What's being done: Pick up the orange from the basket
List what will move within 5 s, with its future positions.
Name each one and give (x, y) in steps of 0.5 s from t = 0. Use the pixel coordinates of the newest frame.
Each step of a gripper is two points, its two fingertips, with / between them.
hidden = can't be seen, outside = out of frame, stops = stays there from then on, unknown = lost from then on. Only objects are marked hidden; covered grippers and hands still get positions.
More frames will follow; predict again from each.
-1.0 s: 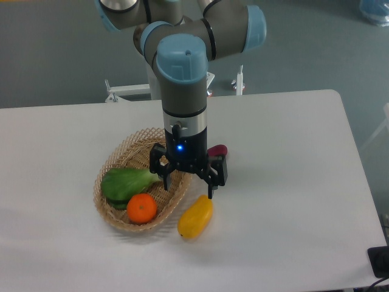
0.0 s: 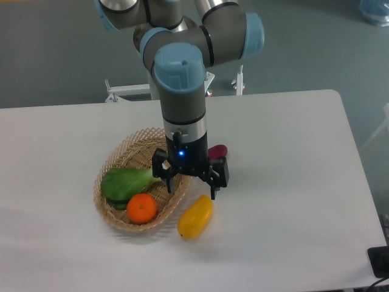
orange: (142, 209) (142, 209) (142, 209) (142, 209) (142, 209) (142, 209) (142, 209) (143, 208) (147, 205) (171, 194) (196, 184)
gripper: (213, 196)/(174, 189) (186, 206)/(149, 206) (165, 203)/(130, 202) (158, 206)/(123, 204) (159, 208)/(125, 206) (161, 208)/(127, 206) (162, 209)/(129, 207) (158, 210)/(131, 208) (157, 208)/(129, 205) (169, 206)/(141, 199) (209, 190)/(181, 178)

